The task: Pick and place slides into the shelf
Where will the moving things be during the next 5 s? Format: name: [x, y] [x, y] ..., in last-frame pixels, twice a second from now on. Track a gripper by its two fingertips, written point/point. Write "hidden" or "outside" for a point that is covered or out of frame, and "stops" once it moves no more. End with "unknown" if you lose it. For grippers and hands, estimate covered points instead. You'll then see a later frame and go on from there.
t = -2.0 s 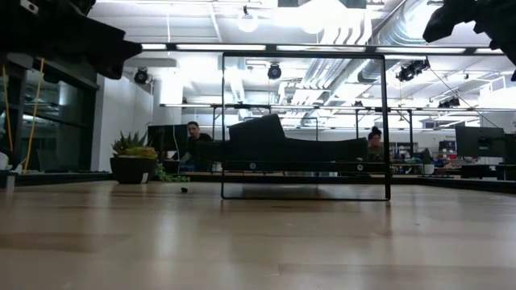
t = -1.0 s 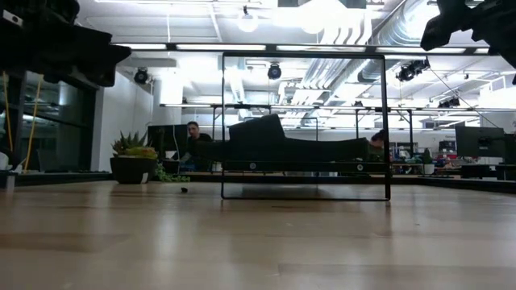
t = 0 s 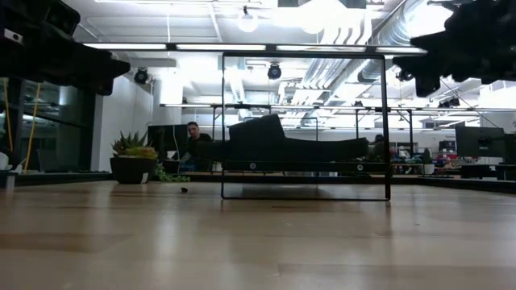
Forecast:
robot's left gripper: [127, 65]/[112, 57] [127, 72]/[112, 64] [128, 80]/[114, 73] [128, 80]/[114, 73] [131, 75]/[120, 62] [130, 82]/[120, 69] stops
robot's right gripper: [412, 40]/[395, 57] [410, 66]/[394, 80] [407, 98]/[395, 108] stops

